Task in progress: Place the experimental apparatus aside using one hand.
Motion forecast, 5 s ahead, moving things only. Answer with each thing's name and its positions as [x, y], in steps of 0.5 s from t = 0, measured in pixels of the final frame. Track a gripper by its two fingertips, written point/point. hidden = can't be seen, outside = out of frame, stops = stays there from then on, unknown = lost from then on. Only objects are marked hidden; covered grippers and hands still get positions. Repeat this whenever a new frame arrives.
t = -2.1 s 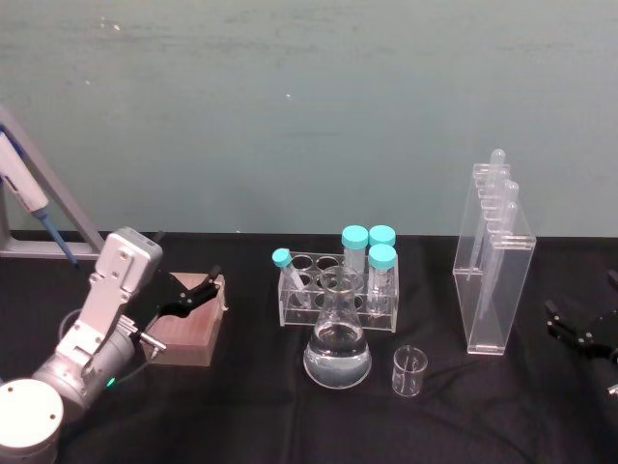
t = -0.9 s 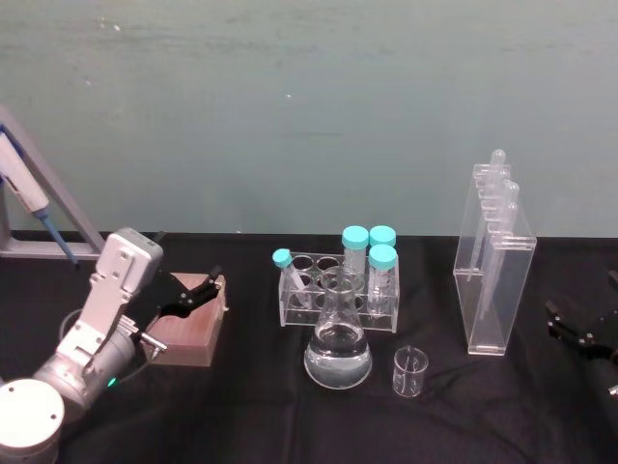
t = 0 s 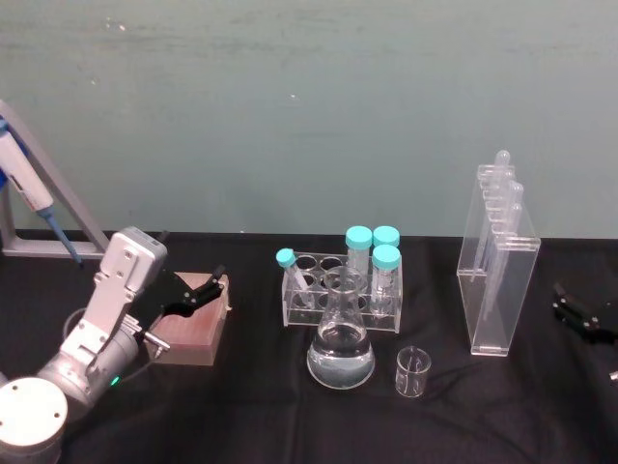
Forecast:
robot's right gripper: [560, 292]/outside [537, 286]/[601, 260] [510, 274]/[575, 248] [500, 261]/[566, 238] [493, 247]/[560, 227] [494, 241]/[562, 226] [487, 235]/[555, 224] [480, 236]/[547, 226] [479, 237]/[546, 229] [476, 233]/[542, 226] [474, 230]/[540, 223]

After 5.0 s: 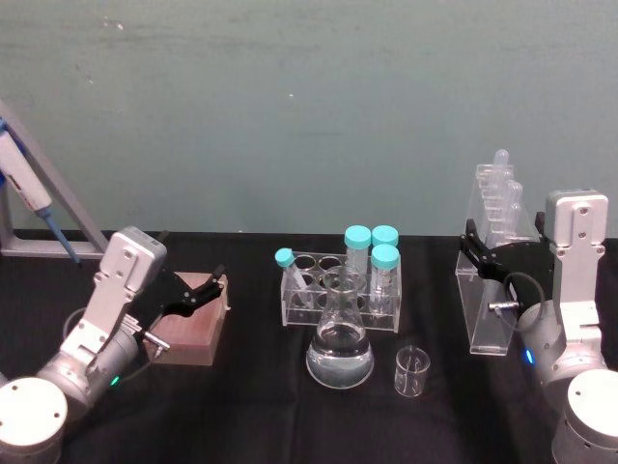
clear acrylic dropper rack: [495, 254] [495, 254] [495, 253] [495, 252] [495, 252] [495, 252] [492, 252] [489, 251] [491, 249] [494, 246] [509, 242]
robot's right gripper: [474, 230]/[540, 223] [475, 227]/[540, 220] [475, 225]/[541, 218] [474, 225]/[540, 218] [474, 225]/[540, 218] [475, 225]/[540, 218] [482, 223]/[532, 218] [487, 222]/[527, 218] [486, 222]/[526, 217] [489, 217]/[530, 212] [504, 213]/[545, 208]

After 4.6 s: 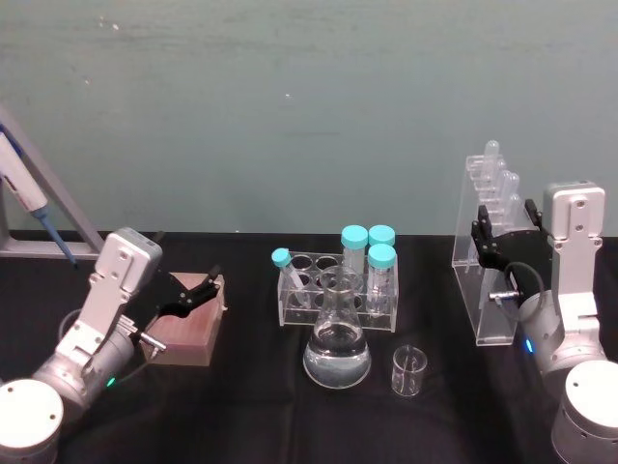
clear acrylic dropper rack: [494, 246] [513, 241] [534, 239] [559, 238] [583, 238] [598, 243] [604, 249] [607, 254] [610, 262] stops
robot's right gripper: [492, 216]/[532, 211] [508, 213]/[549, 208] [534, 208]/[576, 204] [561, 207]/[604, 204] [587, 207]/outside [615, 212]/outside outside outside outside stops

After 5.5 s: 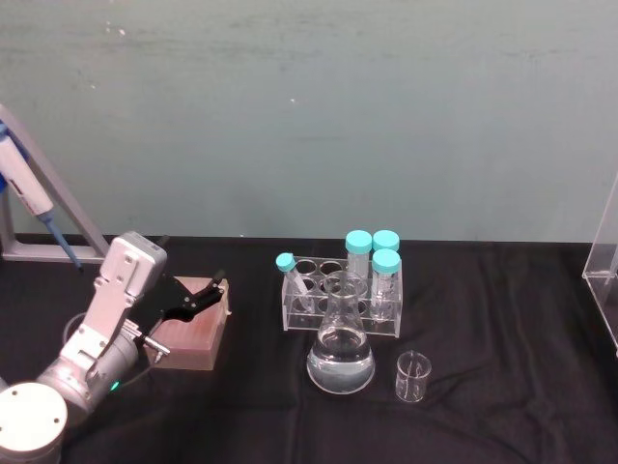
robot's right gripper: outside outside outside outside outside outside outside outside outside [592, 198]/outside [531, 216]/[598, 191]

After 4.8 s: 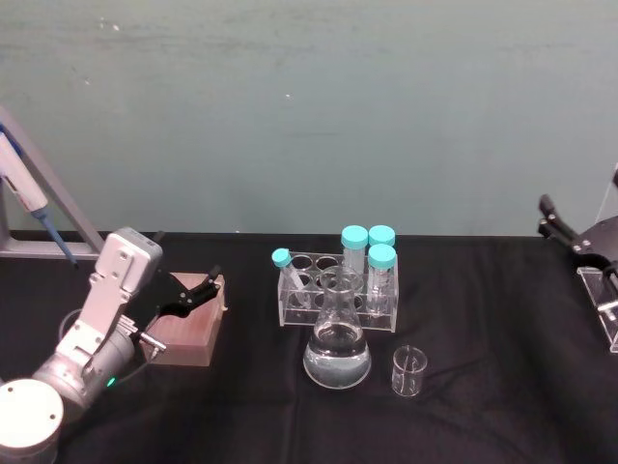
robot's right gripper: [555, 204]/outside [504, 234]/[567, 206] [472, 268]/[526, 238] [453, 300]/[501, 267] [434, 333]/[476, 296] [419, 350]/[458, 310] [403, 359]/[438, 317] [396, 370]/[429, 326] [393, 376]/[426, 332] [390, 380]/[422, 336] [388, 379]/[420, 336]

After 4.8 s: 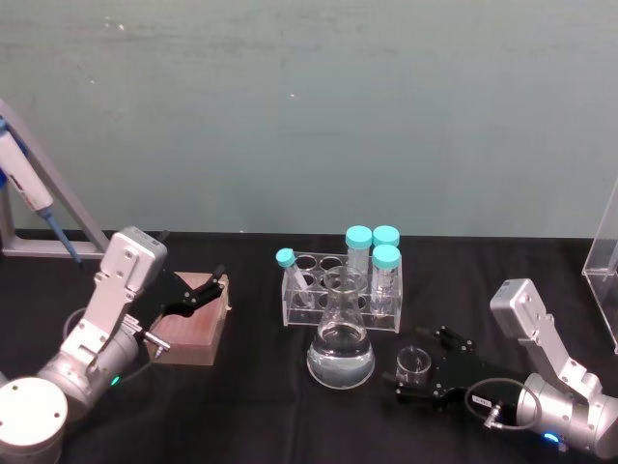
small glass beaker: [412, 372] [412, 372] [412, 372] [412, 372] [412, 372] [412, 372] [413, 371] [416, 371] [423, 365] [446, 334] [473, 305]
robot's right gripper: [388, 380]/[420, 337] [388, 380]/[420, 338] [386, 380]/[419, 338] [386, 378]/[419, 336] [387, 377]/[419, 335] [387, 377]/[419, 336] [389, 372]/[414, 340] [394, 366]/[410, 345] [400, 358]/[417, 337] [429, 321]/[450, 304] [456, 287]/[479, 274]

